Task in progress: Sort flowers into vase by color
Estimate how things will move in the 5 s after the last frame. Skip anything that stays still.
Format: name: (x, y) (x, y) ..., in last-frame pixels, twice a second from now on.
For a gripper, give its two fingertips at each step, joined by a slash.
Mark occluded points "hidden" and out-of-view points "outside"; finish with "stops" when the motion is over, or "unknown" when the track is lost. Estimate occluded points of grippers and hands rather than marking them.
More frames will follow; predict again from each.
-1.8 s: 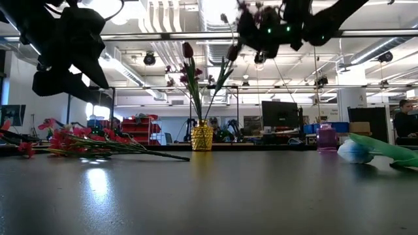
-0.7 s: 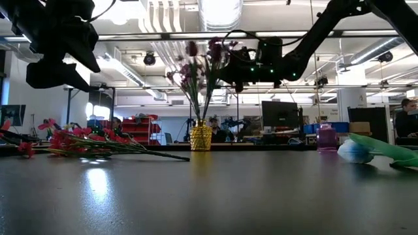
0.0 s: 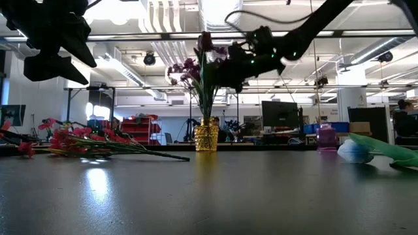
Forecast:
pale blue tulip: hidden hidden hidden hidden (315, 89) (313, 65) (312, 57) (314, 72) (324, 80) (334, 81) (337, 78)
left gripper: (88, 84)/(97, 67) (95, 82)/(102, 69) (98, 82)/(105, 70) (98, 82)/(105, 70) (101, 80)/(108, 67) (103, 82)/(110, 70) (105, 85)/(112, 74) (106, 86)/(113, 74) (106, 87)/(113, 75) (106, 82)/(113, 66) (113, 51)/(120, 32)
right gripper: (203, 79)/(206, 82) (257, 81)/(263, 89) (346, 129)/(361, 127) (350, 146)/(360, 149) (324, 106)/(329, 107) (309, 54)/(312, 55) (306, 42)/(309, 43) (306, 60)/(310, 60) (317, 70)/(330, 71) (330, 74)/(347, 76) (334, 66)/(350, 68)

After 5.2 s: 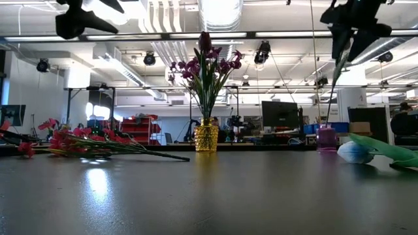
pale blue tulip: (337, 76) (326, 76) (306, 82) stops
pale blue tulip: (381, 152) (381, 152) (381, 152) (381, 152) (380, 153) (323, 114) (317, 78) (310, 43) (313, 57) (310, 71) (313, 84)
left gripper: (118, 32)/(124, 12) (108, 49)/(113, 36) (100, 69)/(103, 55) (108, 52)/(106, 37) (92, 14)/(81, 1) (93, 37)/(86, 20) (122, 27)/(117, 17) (150, 16)/(148, 14) (159, 4)/(156, 2) (138, 34)/(142, 21) (112, 92)/(129, 84)
right gripper: (334, 60)/(349, 62) (335, 39)/(354, 50) (335, 39)/(359, 52) (390, 114)/(417, 112) (375, 166)/(381, 172) (297, 110)/(302, 112) (302, 78)/(306, 80) (306, 47)/(310, 48) (307, 57)/(310, 58) (304, 67)/(308, 68) (296, 67)/(313, 69)

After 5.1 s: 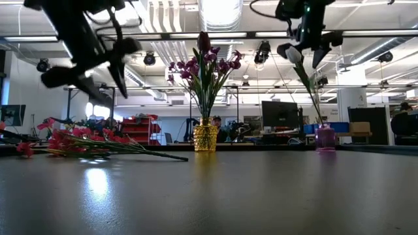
pale blue tulip: (314, 86) (336, 93) stops
red flower bunch: (90, 144) (90, 144) (91, 146) (125, 86) (158, 26) (180, 3) hidden hidden (209, 9) (288, 15) (316, 33)
left gripper: (106, 104)/(127, 98) (76, 138)/(104, 134) (84, 157)/(102, 151) outside outside outside outside outside outside (157, 39)/(160, 18) (161, 38)/(165, 17)
right gripper: (295, 66)/(314, 69) (296, 47)/(317, 46) (284, 18)/(304, 23) outside outside outside outside outside outside (319, 13)/(324, 14) (314, 35)/(318, 36)

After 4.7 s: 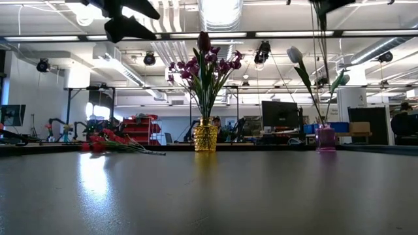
red flower bunch: (320, 17) (313, 43) (312, 56) (306, 67) (303, 69) stops
red flower bunch: (116, 144) (116, 144) (116, 144) (116, 144) (116, 144) (116, 144) (116, 144) (116, 145) (126, 105) (120, 18) (118, 3)
left gripper: (157, 39)/(160, 18) (163, 37)/(168, 17) (161, 41)/(167, 21) (149, 61)/(160, 45) (134, 94)/(152, 85) (123, 122)/(143, 117) (117, 137)/(133, 133) (114, 151)/(126, 147) (126, 105)/(130, 103) (129, 17)/(131, 12) outside
right gripper: (319, 13)/(324, 14) (311, 50)/(315, 50) (310, 58)/(315, 59) (306, 66)/(316, 68) (305, 62)/(324, 63) (308, 46)/(331, 45) (305, 35)/(327, 38) (301, 25)/(323, 33) outside outside outside

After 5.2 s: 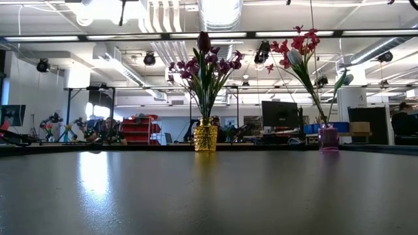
red flower bunch: (123, 3) (142, 3) (143, 5) (219, 4) (300, 5) (316, 31) (319, 51) (320, 58) (320, 63) (317, 72) (317, 70)
left gripper: outside outside outside outside (139, 16)/(143, 0) (148, 28)/(153, 13) (153, 33)/(160, 21) (154, 31)/(161, 19) (154, 27)/(161, 15) (140, 2)/(146, 0) (138, 6)/(143, 0)
right gripper: outside outside outside outside outside (315, 50)/(319, 51) (315, 56)/(319, 56) (316, 63)/(320, 64) (317, 70)/(321, 70) (318, 87)/(326, 88) (320, 77)/(341, 78)

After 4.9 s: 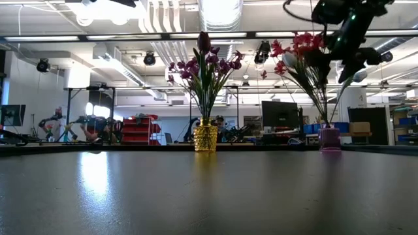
left gripper: (136, 7)/(141, 0) (148, 2)/(151, 0) (138, 0)/(135, 0) (138, 15)/(135, 11) (146, 21)/(144, 17) (132, 35)/(130, 31) (112, 52)/(110, 48) (107, 58)/(105, 54) stops
right gripper: (319, 82)/(339, 83) (327, 56)/(350, 61) (293, 13)/(306, 32) outside outside outside (363, 31)/(368, 35) (360, 36)/(364, 39) (357, 41)/(359, 44) stops

